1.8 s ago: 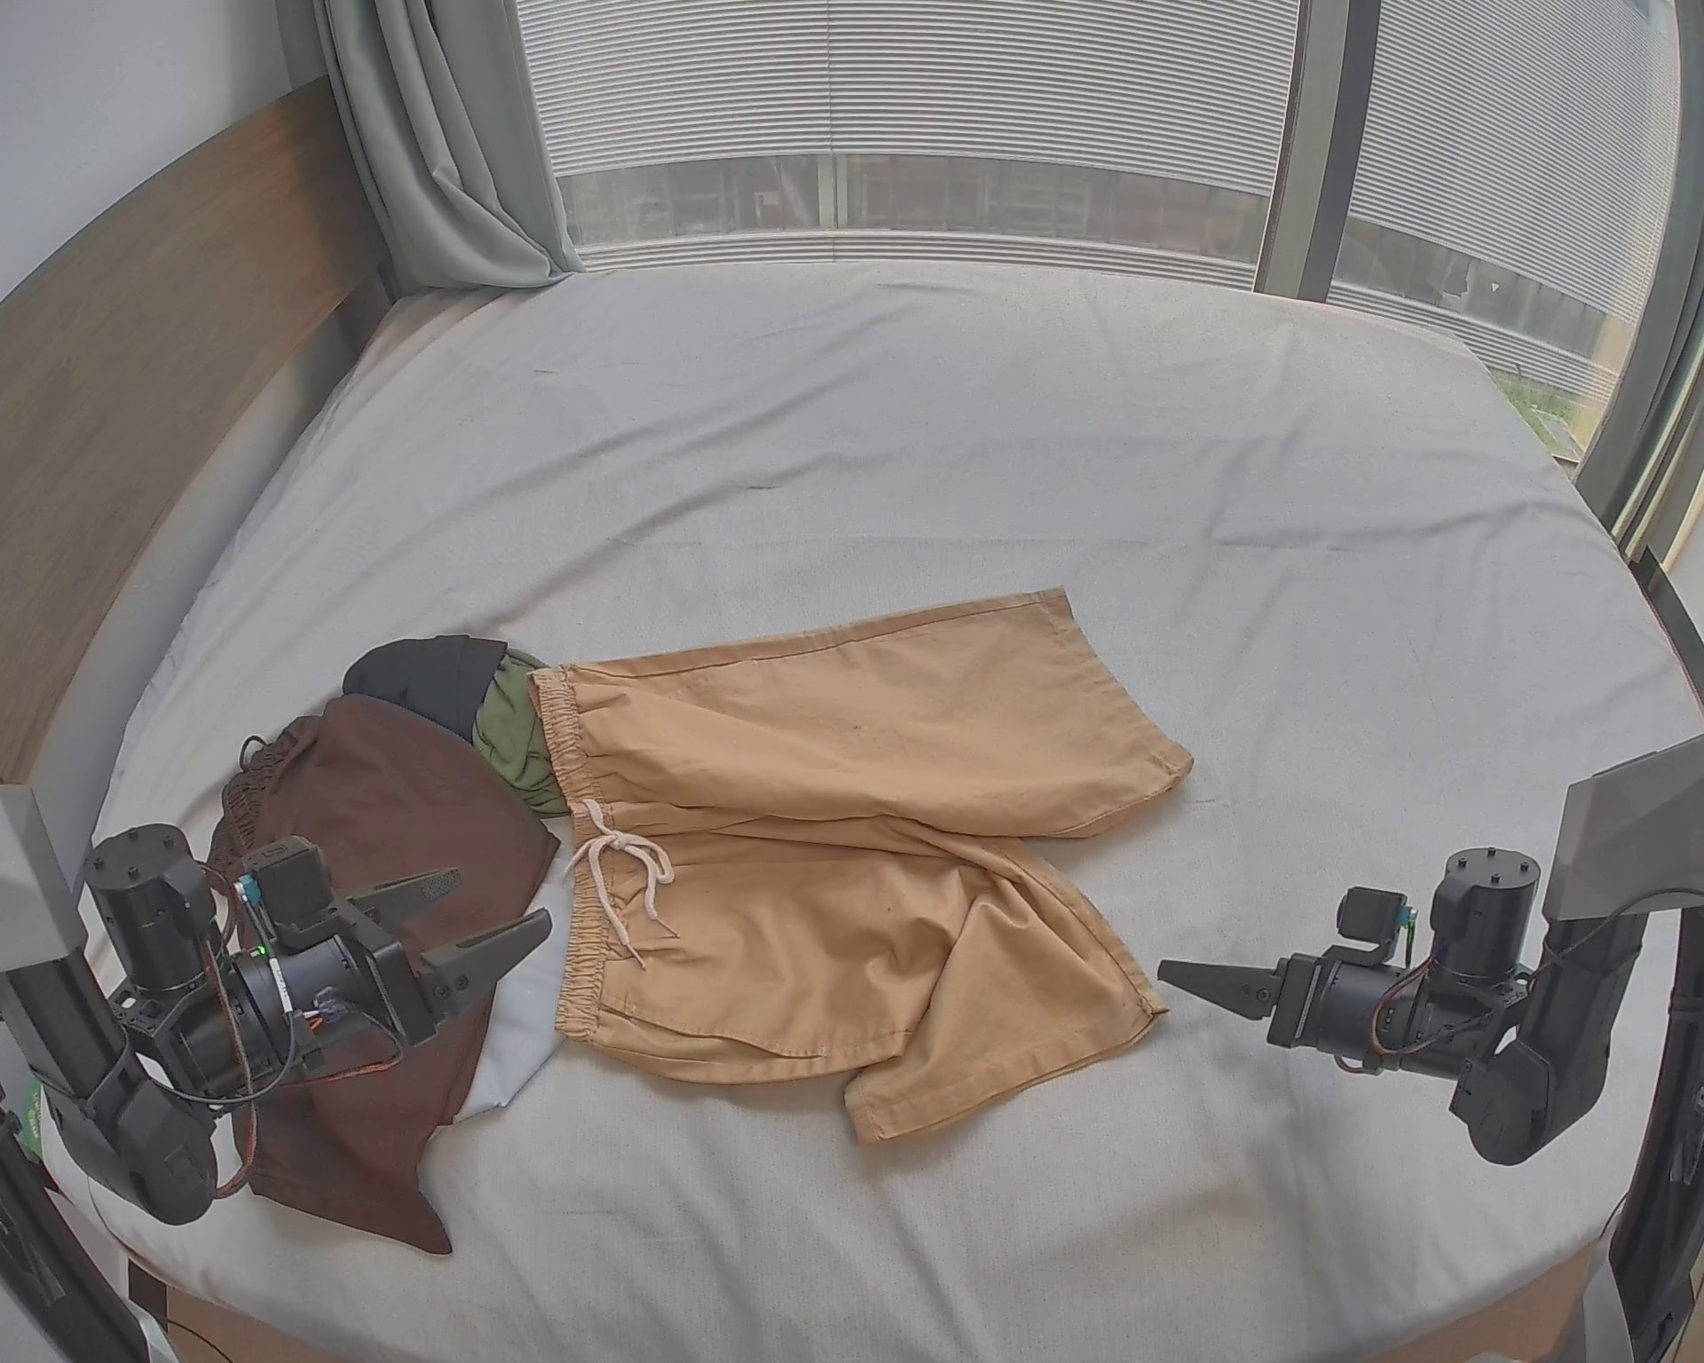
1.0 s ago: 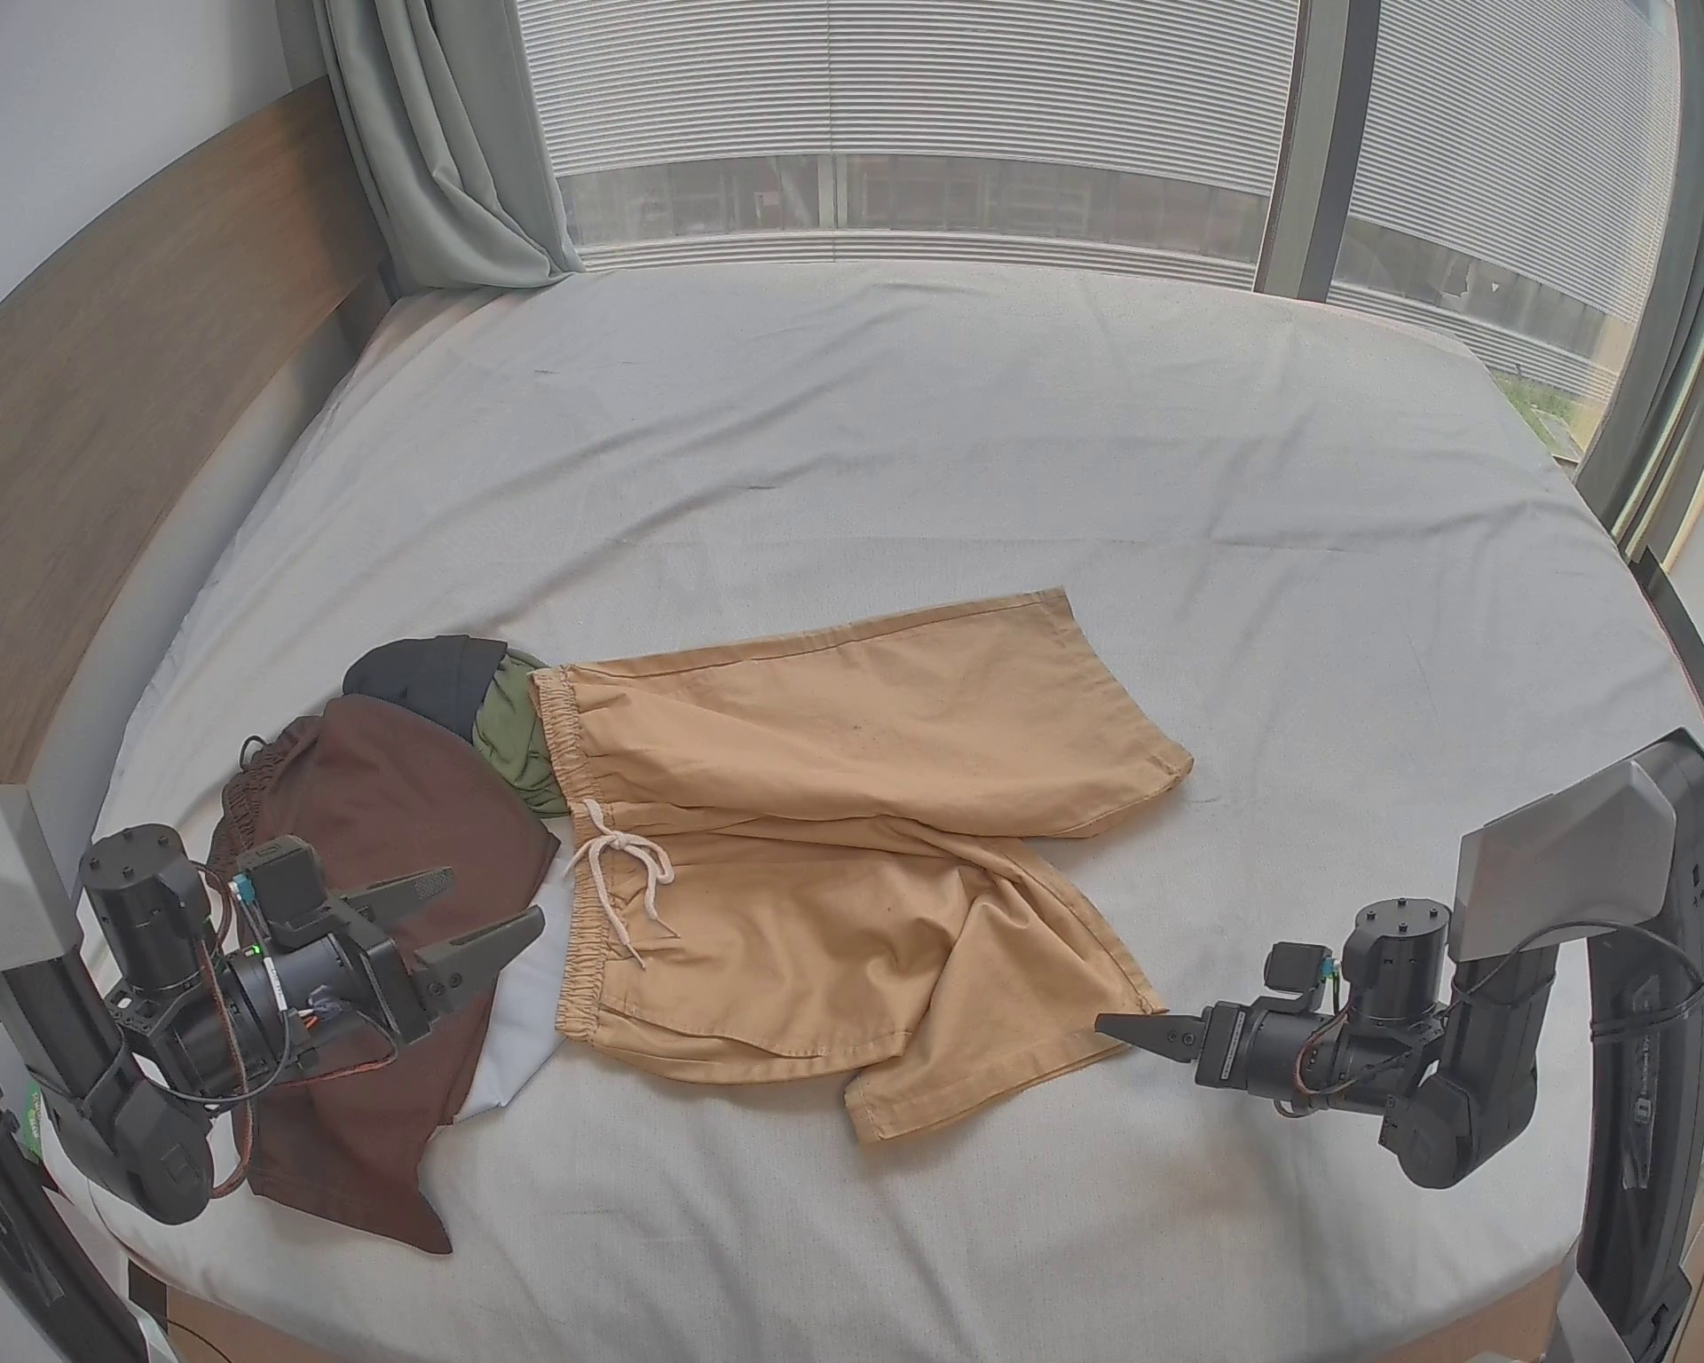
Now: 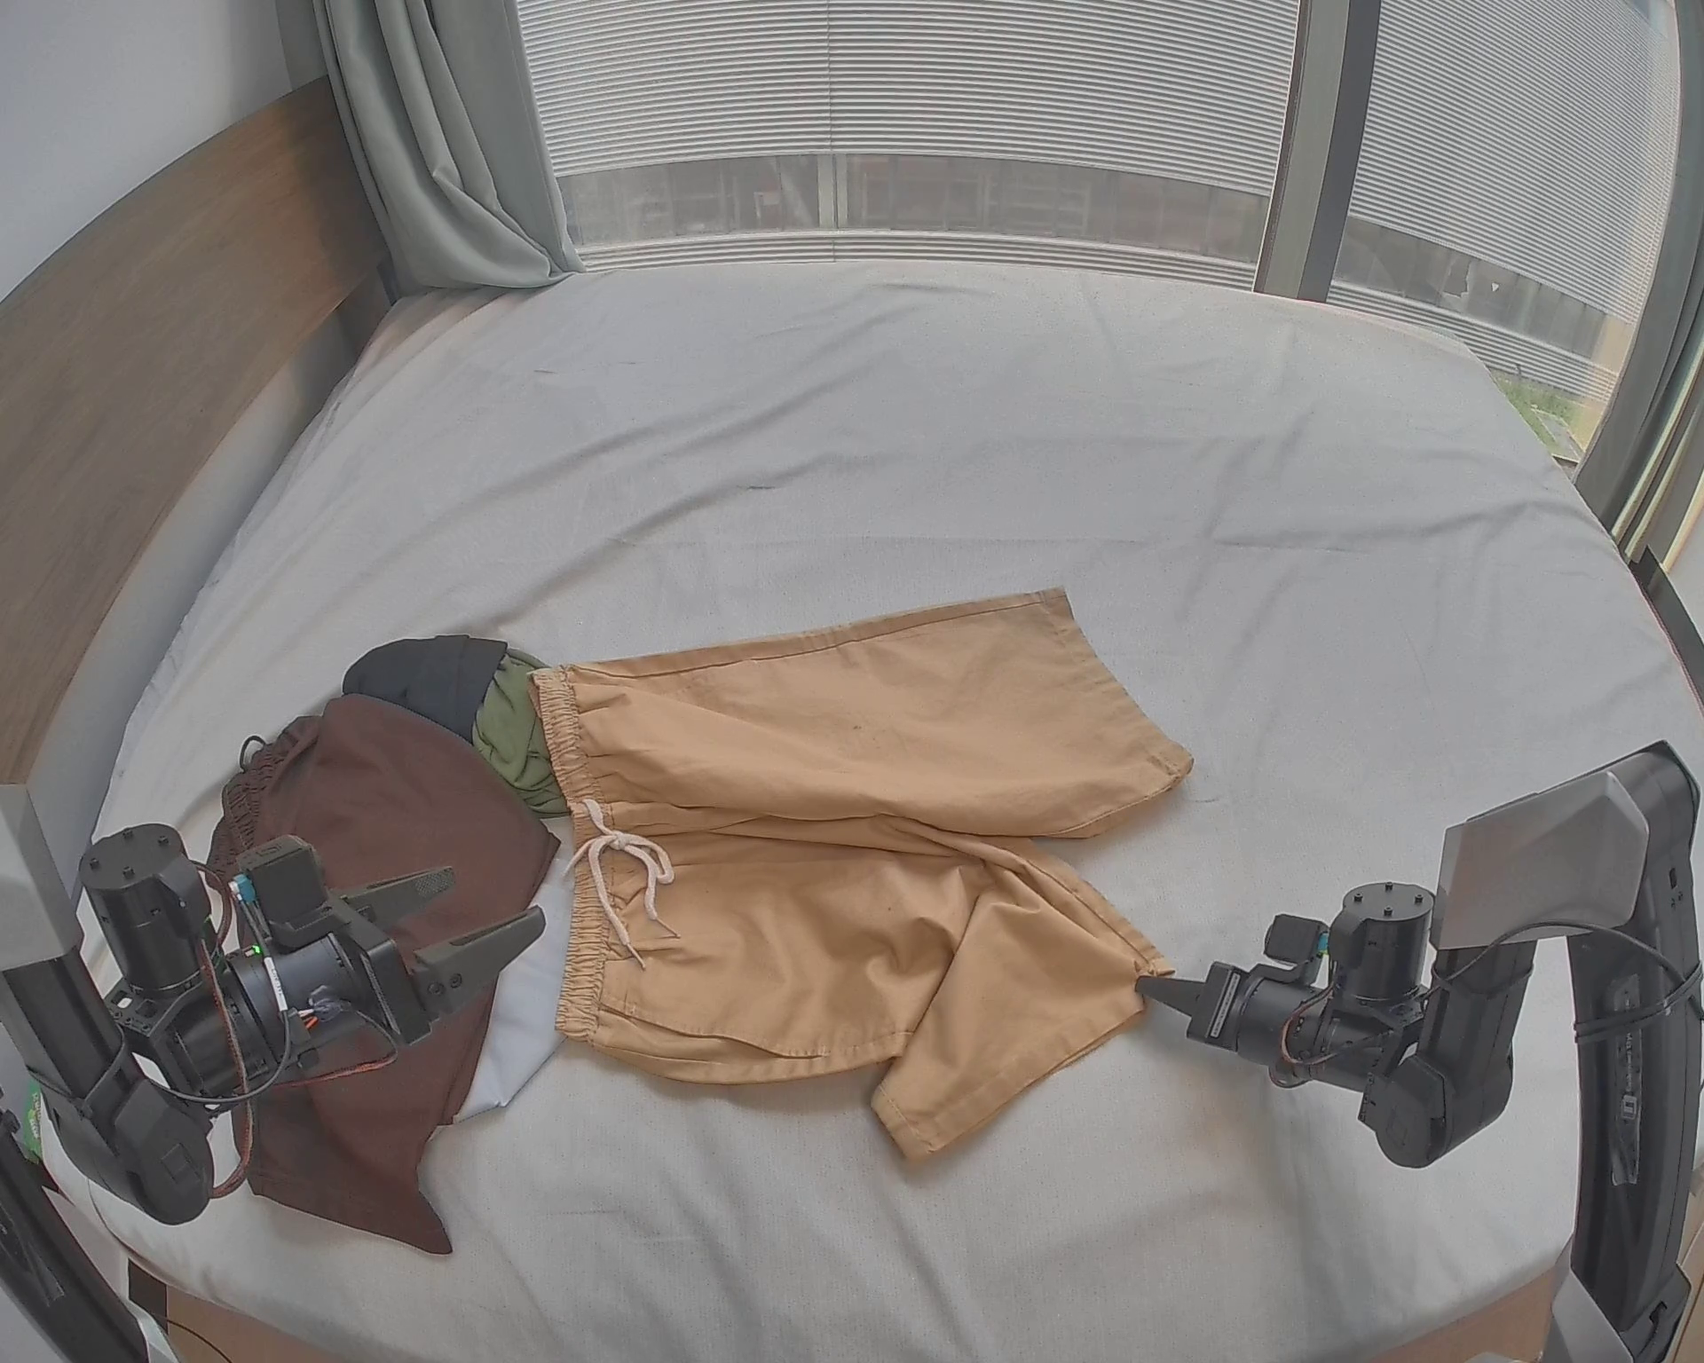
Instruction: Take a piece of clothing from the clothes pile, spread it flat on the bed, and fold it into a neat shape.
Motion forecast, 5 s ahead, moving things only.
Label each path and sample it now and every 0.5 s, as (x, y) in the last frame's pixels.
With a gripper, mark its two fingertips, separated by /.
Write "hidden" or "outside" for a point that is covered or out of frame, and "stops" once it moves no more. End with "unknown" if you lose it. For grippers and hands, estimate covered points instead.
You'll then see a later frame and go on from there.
robot's right gripper: (1141, 979)/(1144, 980) (1163, 893)/(1166, 894) (1177, 834)/(1180, 836) (1173, 811)/(1176, 812) (1172, 801)/(1175, 802) (1147, 801)/(1212, 826) (1116, 972)/(1182, 960) (1087, 1036)/(1153, 1019) (1051, 1054)/(1118, 1045) (1050, 1042)/(1089, 1042) (1118, 1042)/(1121, 1042)

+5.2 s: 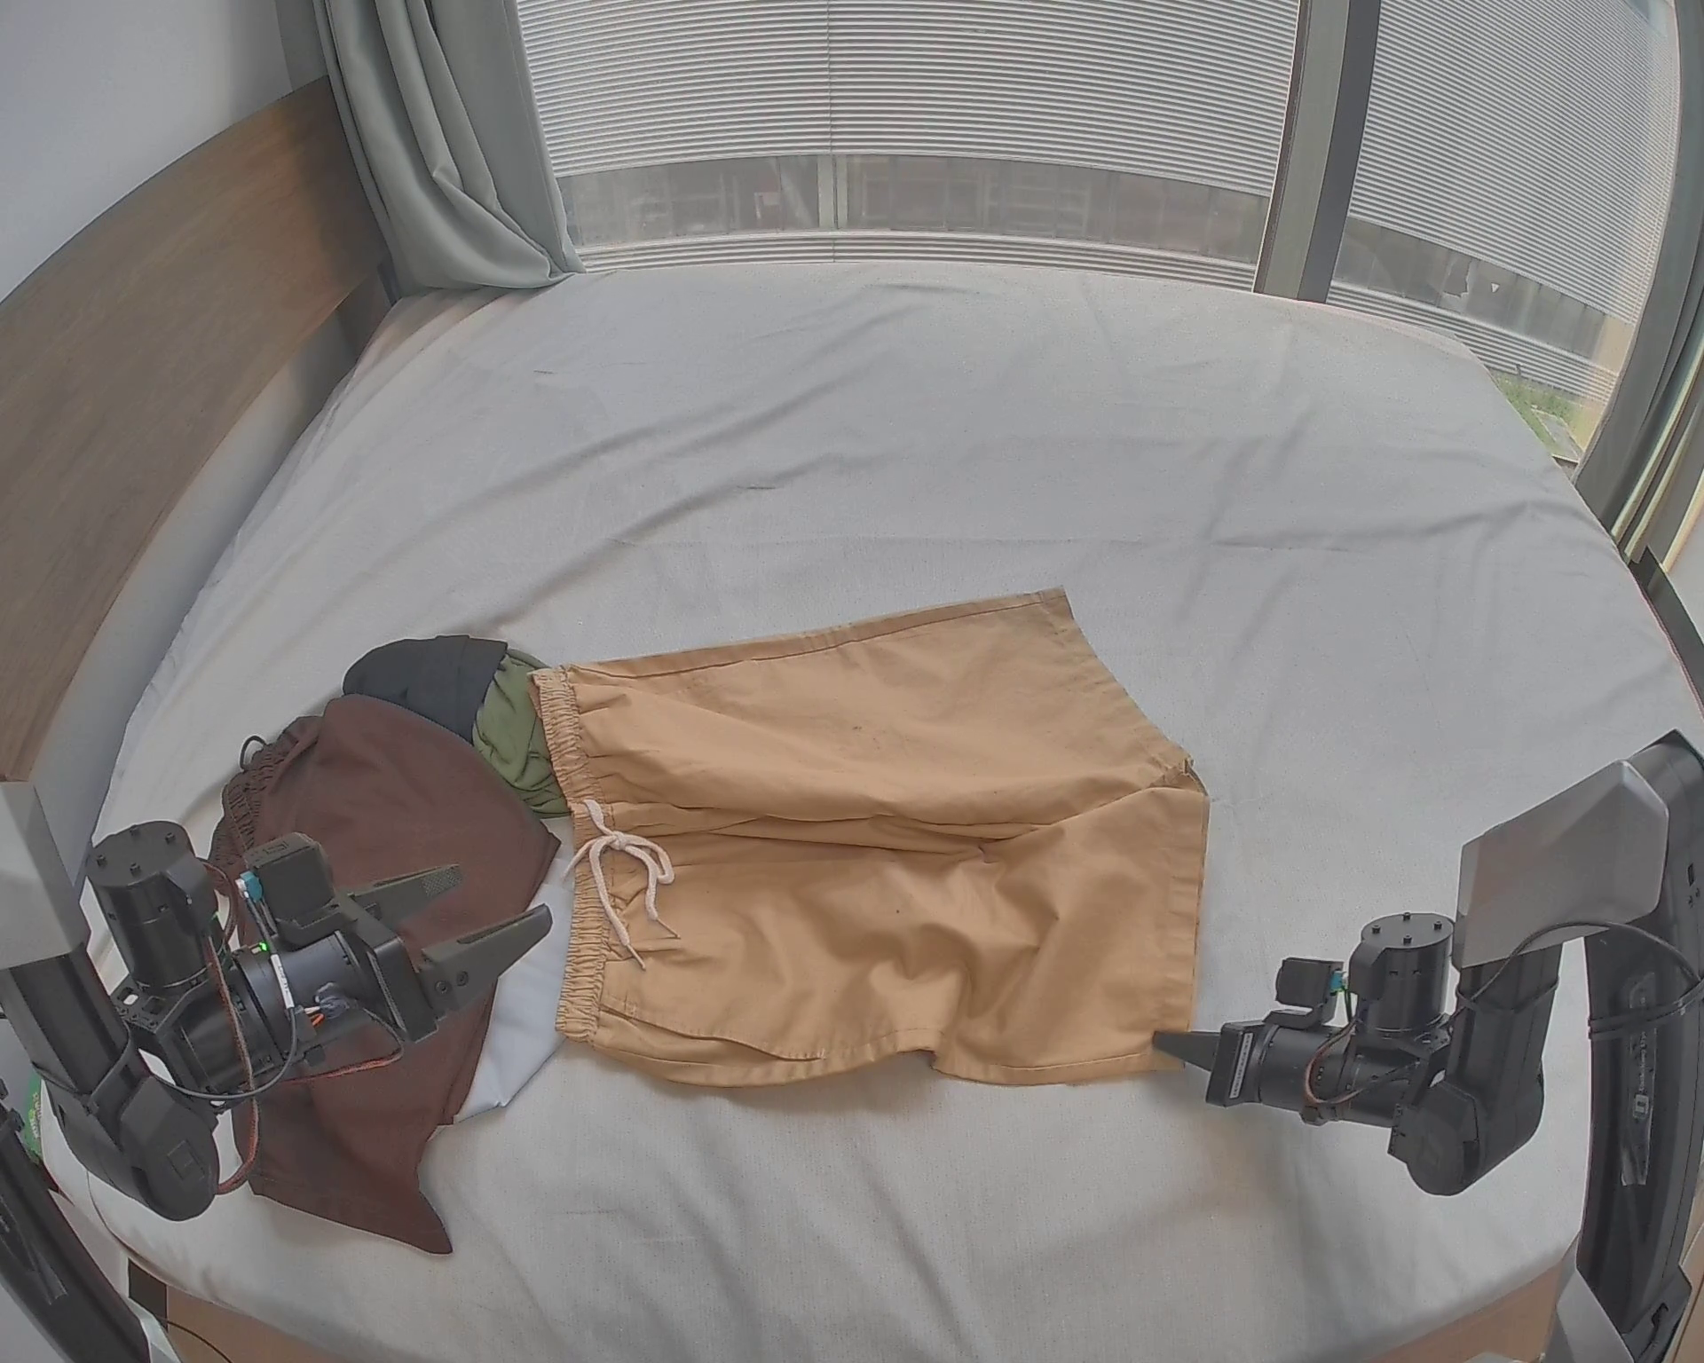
robot's left gripper: (461, 876)/(545, 919) (466, 893)/(549, 934) (471, 913)/(554, 951) (471, 933)/(553, 968) (479, 973)/(556, 999) (504, 979)/(580, 1001) (543, 995)/(617, 1004) (559, 1011)/(637, 1014) (582, 1011)/(647, 1007) (605, 1009)/(612, 1009) (604, 1007)/(611, 1006)
robot's right gripper: (1157, 1034)/(1160, 1034) (1205, 1033)/(1208, 1033) (1205, 1041)/(1214, 1040) (1167, 1041)/(1237, 1034) (1166, 1041)/(1236, 1032) (1166, 1038)/(1237, 1029) (1167, 1035)/(1238, 1027) (1166, 1032)/(1236, 1024) (1166, 1032)/(1236, 1024) (1159, 1042)/(1230, 1034) (1177, 1050)/(1209, 1046)

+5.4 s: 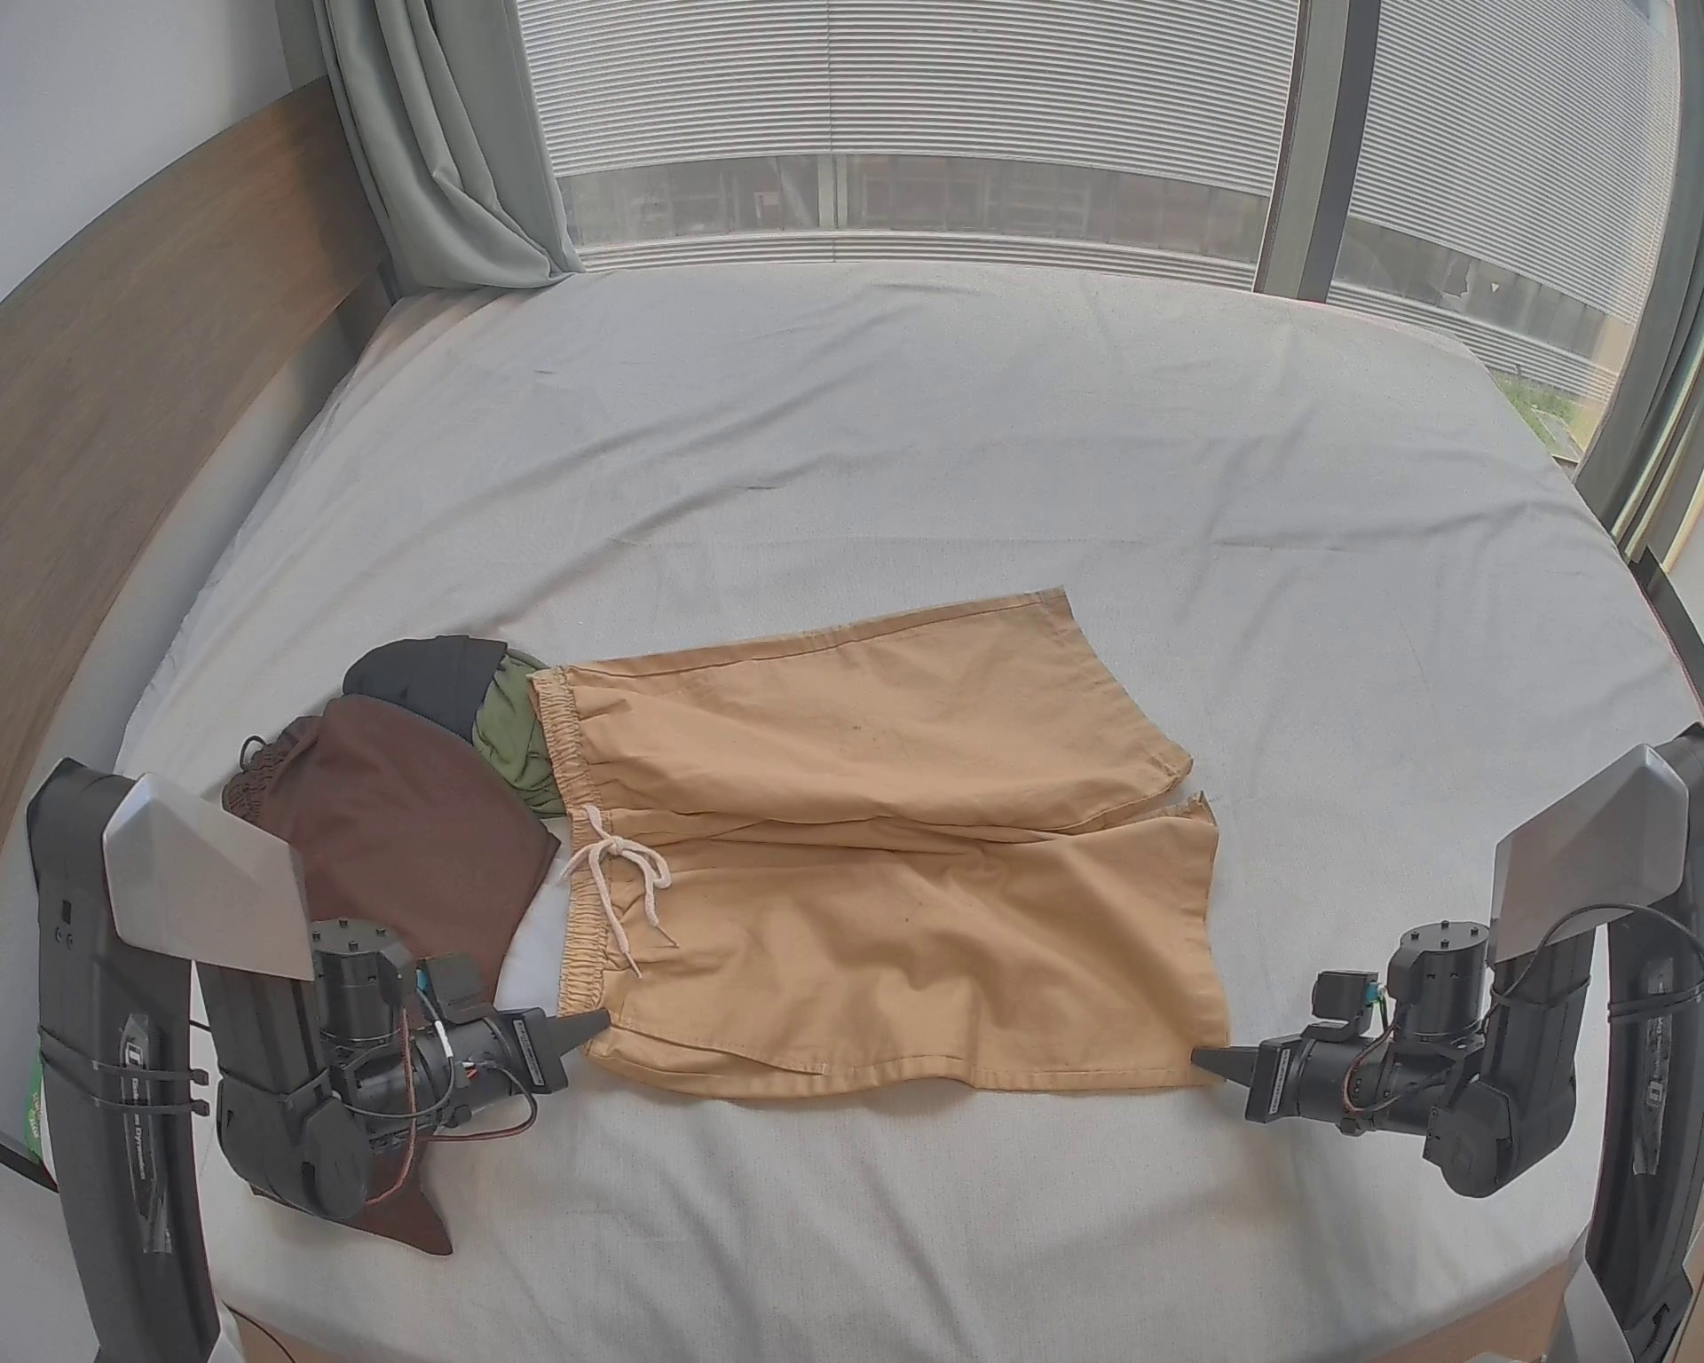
tan drawstring shorts: (884, 860) (881, 889) (881, 910) (883, 928) (884, 938) (883, 937) (881, 919) (879, 897) (876, 889) (876, 878) (870, 861)
robot's left gripper: (600, 1021)/(606, 1020) (580, 1075)/(587, 1076) (574, 1110)/(580, 1110) (572, 1132)/(578, 1133) (570, 1158)/(576, 1160) (570, 1144)/(577, 1146) (561, 1028)/(567, 1028) (553, 982)/(559, 982) (547, 961)/(552, 961) (539, 954)/(544, 954) (536, 945)/(542, 945)
robot's right gripper: (1195, 1051)/(1199, 1050) (1205, 1074)/(1208, 1073) (1217, 1105)/(1220, 1103) (1220, 1132)/(1223, 1130) (1226, 1149)/(1230, 1147) (1224, 1144)/(1227, 1141) (1229, 1049)/(1232, 1047) (1244, 995)/(1247, 993) (1258, 984)/(1260, 982) (1270, 971)/(1273, 968) (1272, 926)/(1275, 924)

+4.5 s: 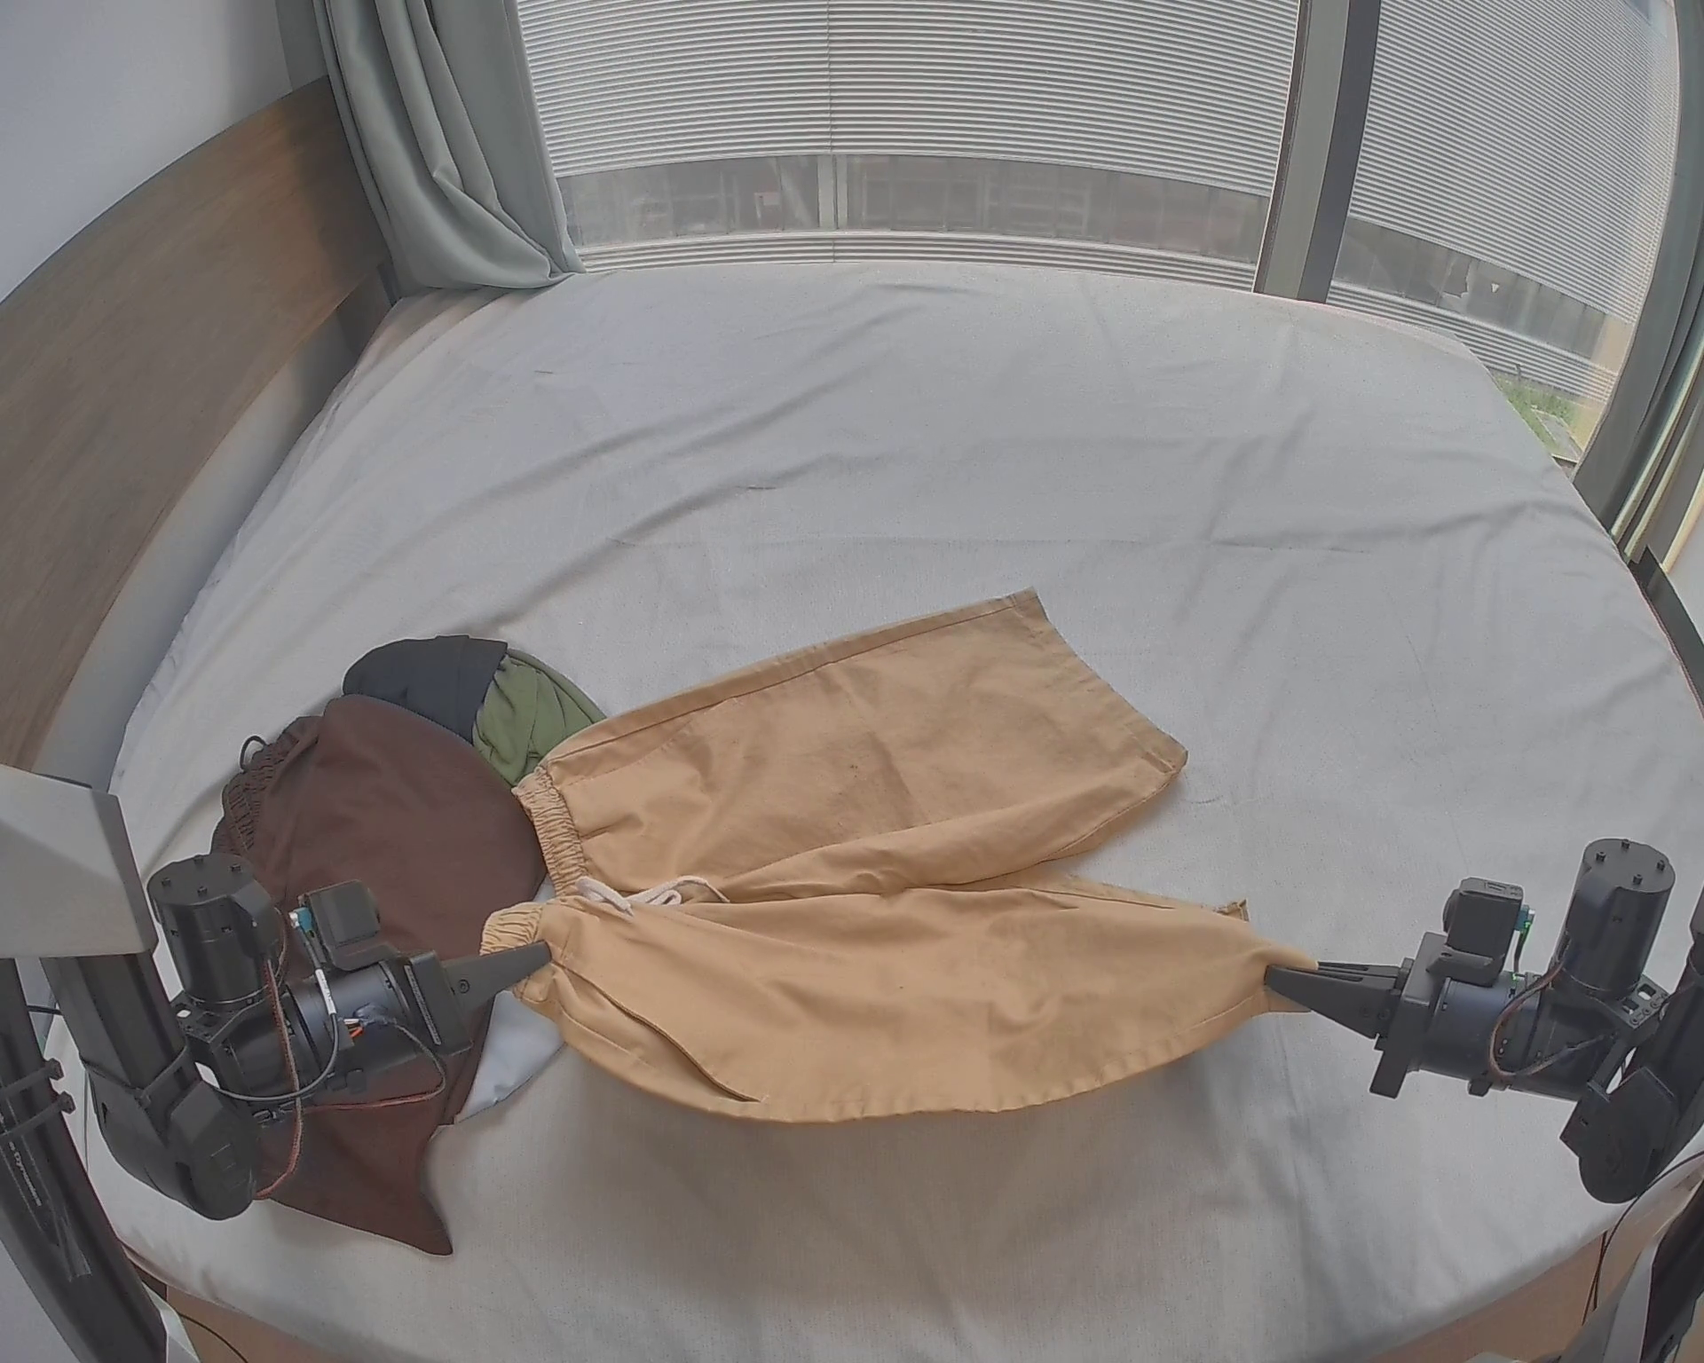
tan drawstring shorts: (876, 878) (870, 861) (866, 832) (879, 804) (893, 784) (897, 767) (889, 756) (876, 761) (863, 765) stops
robot's left gripper: (539, 954)/(544, 954) (536, 945)/(542, 945) (534, 925)/(539, 924) (531, 890)/(536, 888) (527, 863)/(532, 860) (526, 843)/(531, 840) (527, 817)/(532, 813) (540, 816)/(545, 811) (542, 807)/(547, 802) (503, 806)/(559, 744) (503, 801)/(560, 738)
robot's right gripper: (1270, 971)/(1273, 968) (1272, 926)/(1275, 924) (1272, 844)/(1274, 842) (1251, 741)/(1253, 740) (1222, 651)/(1224, 651) (1192, 584)/(1194, 584) (1153, 541)/(1155, 542) (1114, 557)/(1117, 558) (1099, 559)/(1102, 561) (1058, 576)/(1112, 600) (1053, 667)/(1113, 693)

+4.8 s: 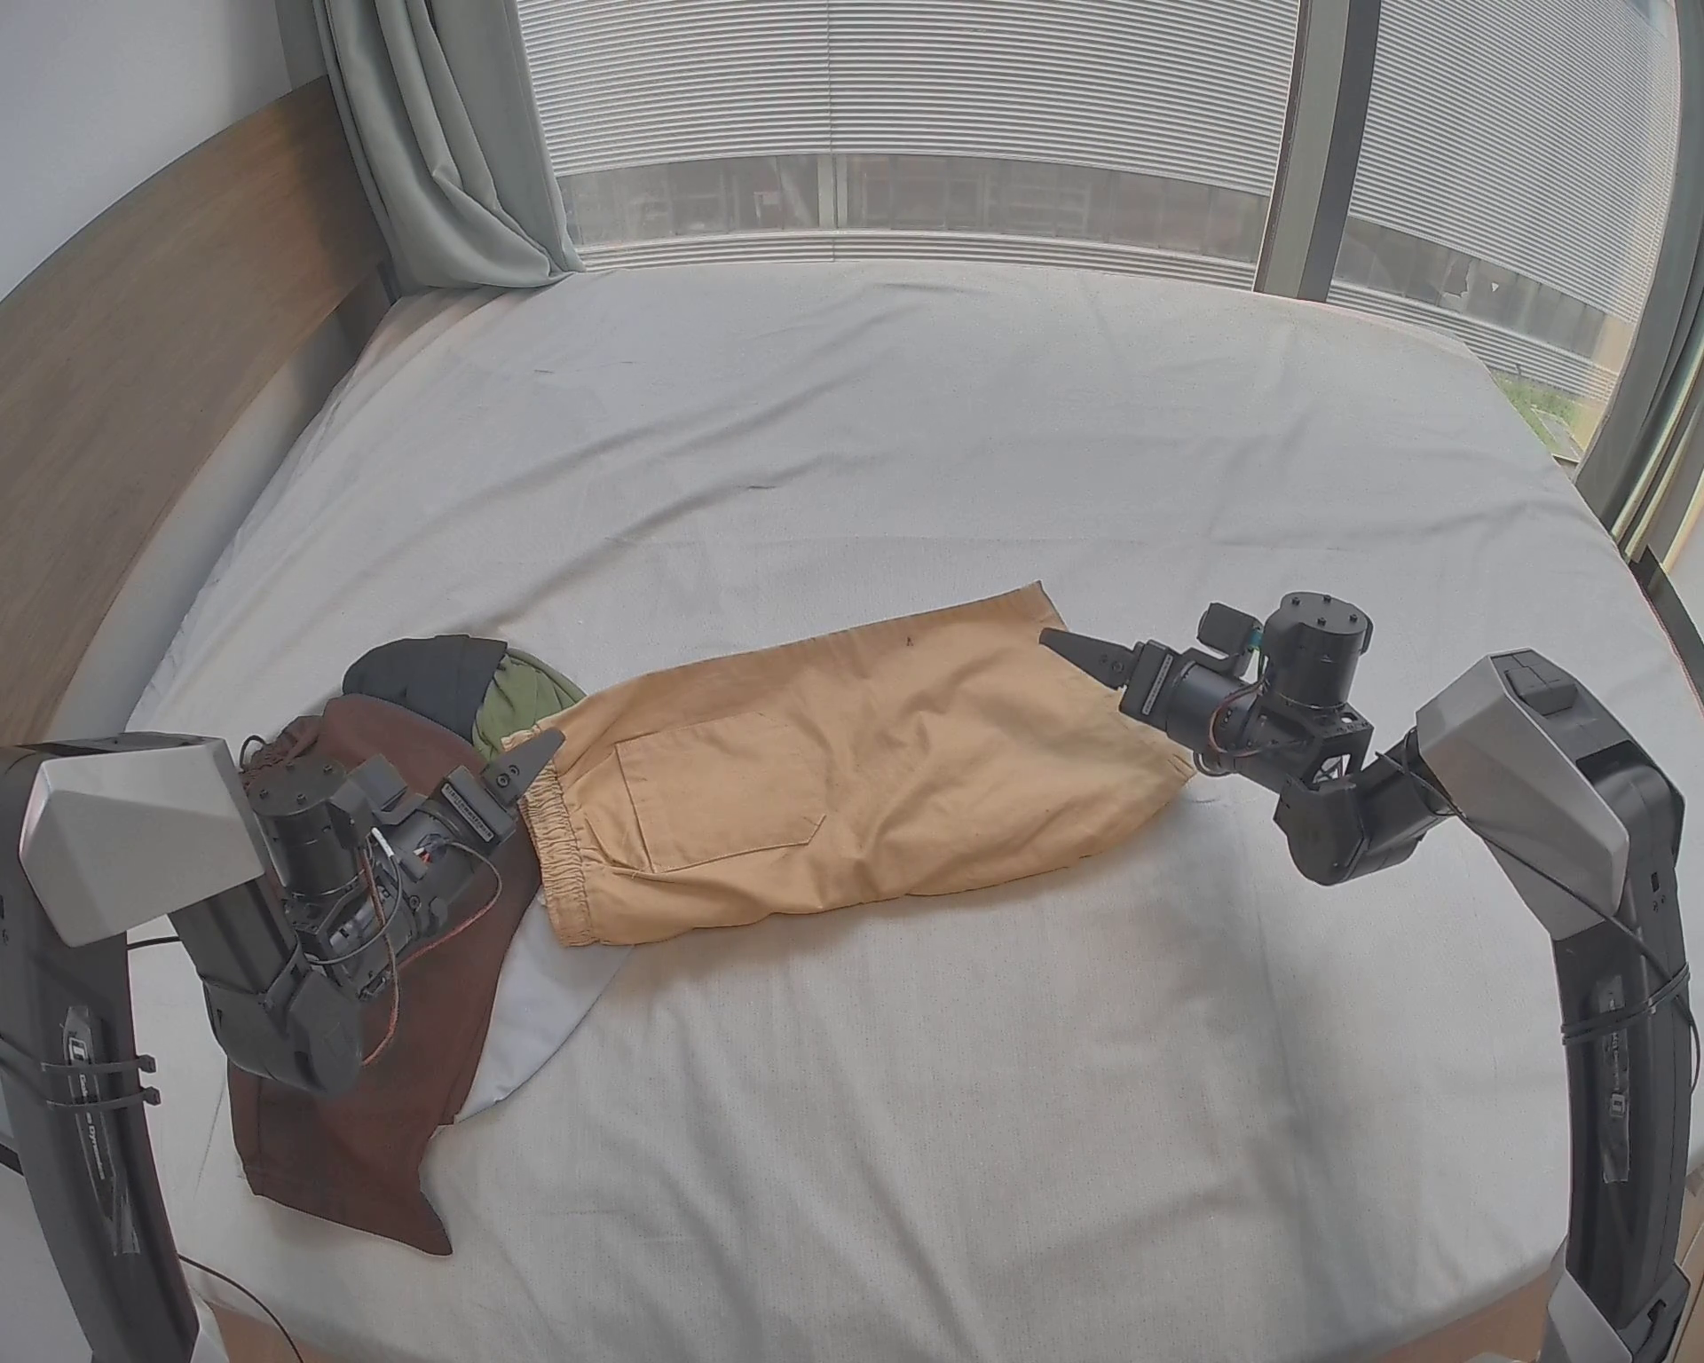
tan drawstring shorts: (855, 767) (855, 767) (855, 767) (855, 767) (855, 767) (855, 767) (855, 767) (855, 767) (862, 781) (875, 805) (887, 829)
robot's left gripper: (503, 803)/(559, 742) (501, 790)/(559, 727) (480, 769)/(547, 717) (474, 783)/(551, 747) (471, 797)/(561, 783) (471, 801)/(562, 789) (472, 806)/(563, 793) (473, 809)/(563, 795) (480, 810)/(569, 799) (487, 817)/(573, 810) (488, 822)/(574, 814)
robot's right gripper: (1048, 633)/(1106, 660) (1071, 707)/(1131, 731) (1060, 797)/(1123, 816) (1046, 835)/(1111, 852) (1033, 850)/(1098, 867) (1011, 848)/(1079, 868) (988, 816)/(1054, 844) (976, 812)/(1039, 843) (1004, 840)/(1013, 845) (1003, 856)/(1007, 858) (1023, 903)/(1027, 904)

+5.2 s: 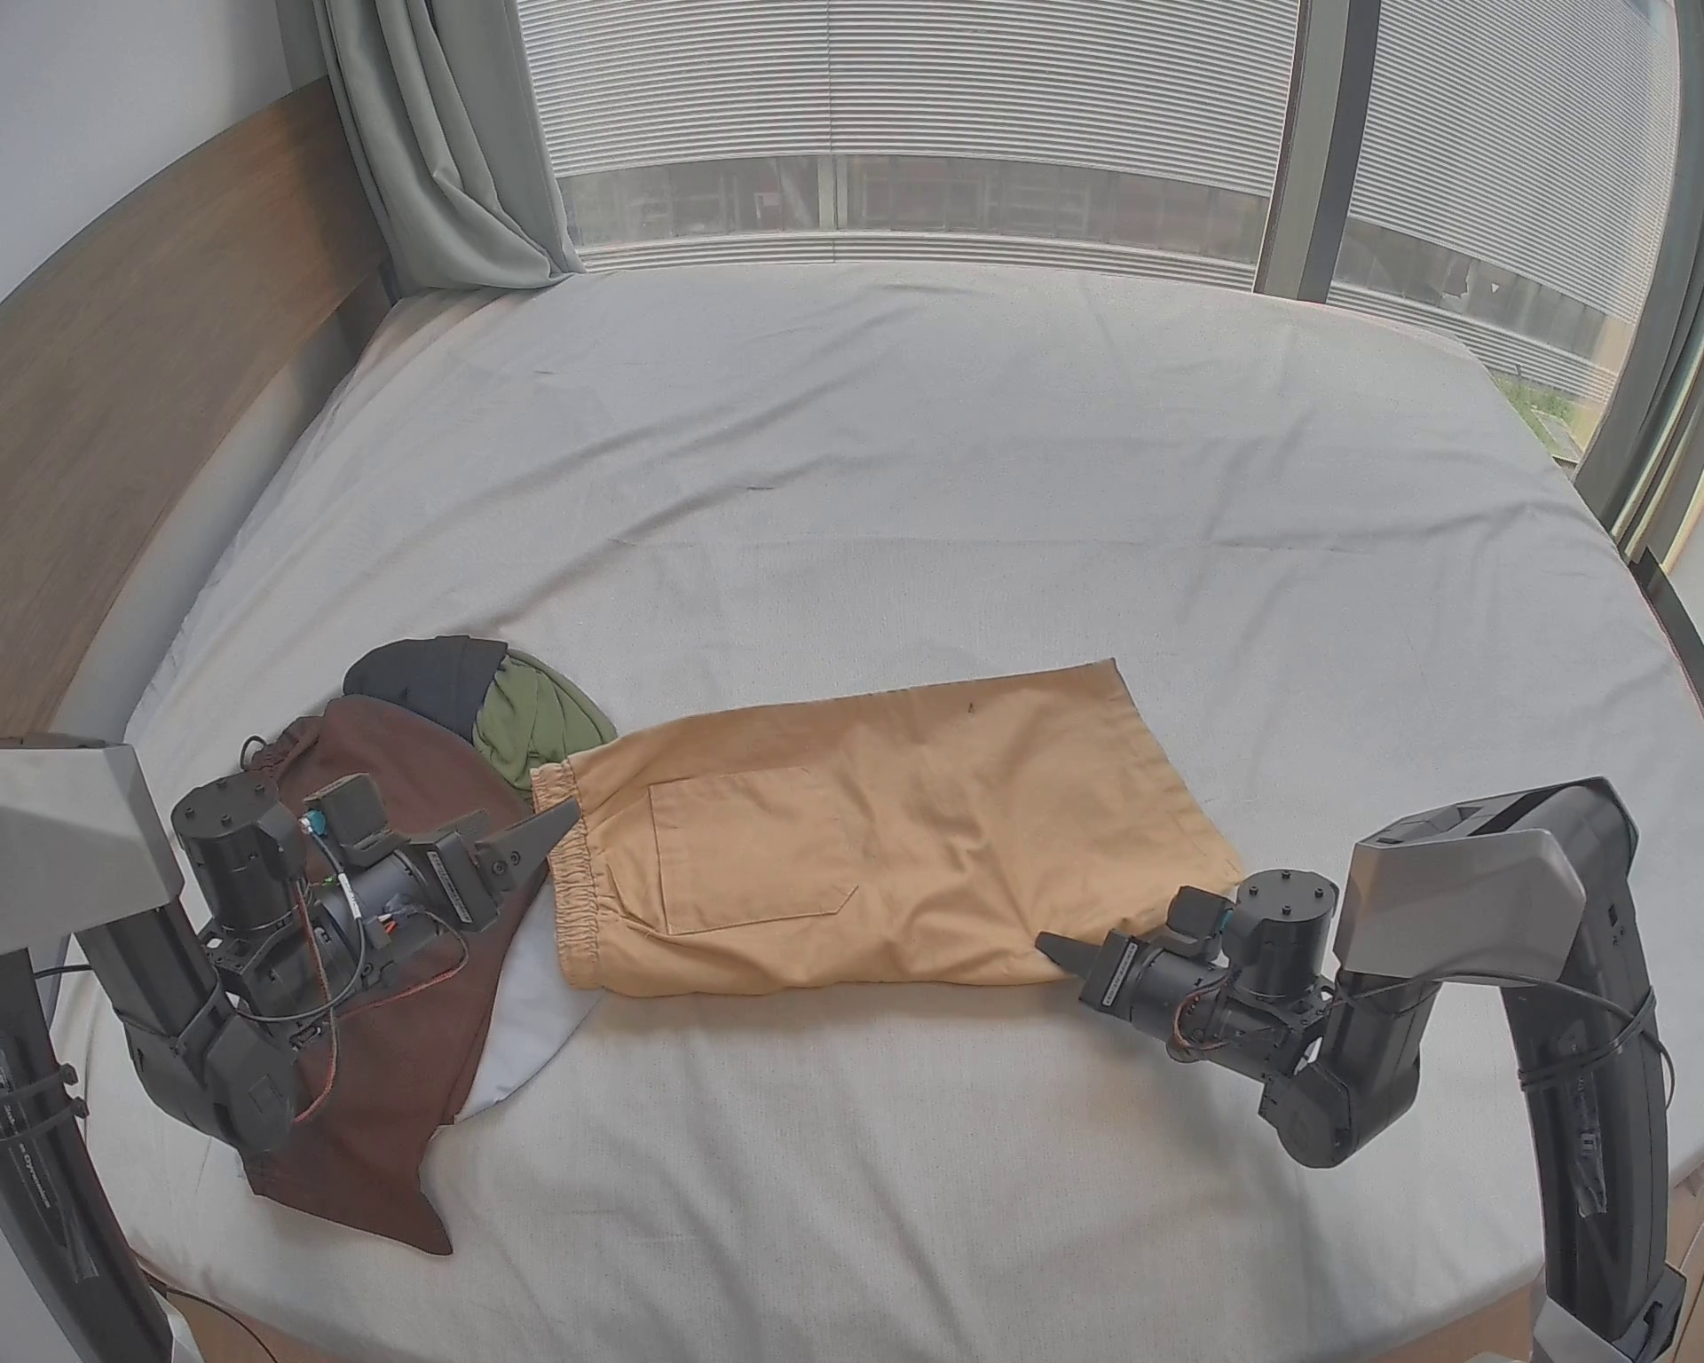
tan drawstring shorts: (892, 839) (940, 917) (971, 968) stops
robot's left gripper: (489, 819)/(575, 812) (493, 810)/(578, 803) (501, 808)/(584, 806) (512, 805)/(593, 805) (514, 805)/(595, 806) (514, 809)/(595, 810) (515, 812)/(596, 813) (514, 812)/(595, 814) (515, 817)/(596, 819) (518, 837)/(605, 862) (535, 900)/(621, 960)
robot's right gripper: (1041, 935)/(1046, 936) (1102, 1024)/(1107, 1025) (1140, 1074)/(1145, 1075) (1140, 1079)/(1145, 1079) (1101, 1087)/(1177, 1093) (1093, 1168)/(1177, 1149) (1110, 1093)/(1186, 1075) (1138, 1068)/(1218, 1066) (1141, 1043)/(1225, 1019) (1186, 926)/(1271, 886) (1245, 878)/(1332, 839)

